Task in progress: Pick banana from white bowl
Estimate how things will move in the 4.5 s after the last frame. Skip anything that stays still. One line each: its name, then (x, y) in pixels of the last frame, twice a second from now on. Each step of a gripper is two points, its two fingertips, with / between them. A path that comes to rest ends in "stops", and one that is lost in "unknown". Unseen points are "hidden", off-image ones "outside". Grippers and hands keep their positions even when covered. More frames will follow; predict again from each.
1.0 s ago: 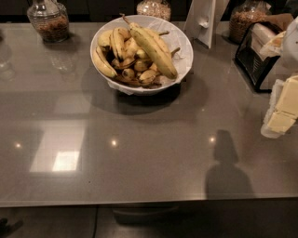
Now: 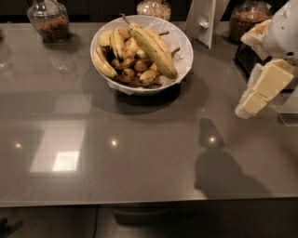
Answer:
robot gripper: (242, 113)/(243, 39) (210, 86)/(223, 31) (196, 77)/(215, 31) (184, 76)/(207, 30) (162, 73)/(193, 26) (148, 63)/(175, 26) (143, 60)/(167, 29) (142, 59)/(162, 34) (146, 57)/(159, 41) (148, 57)/(160, 40)

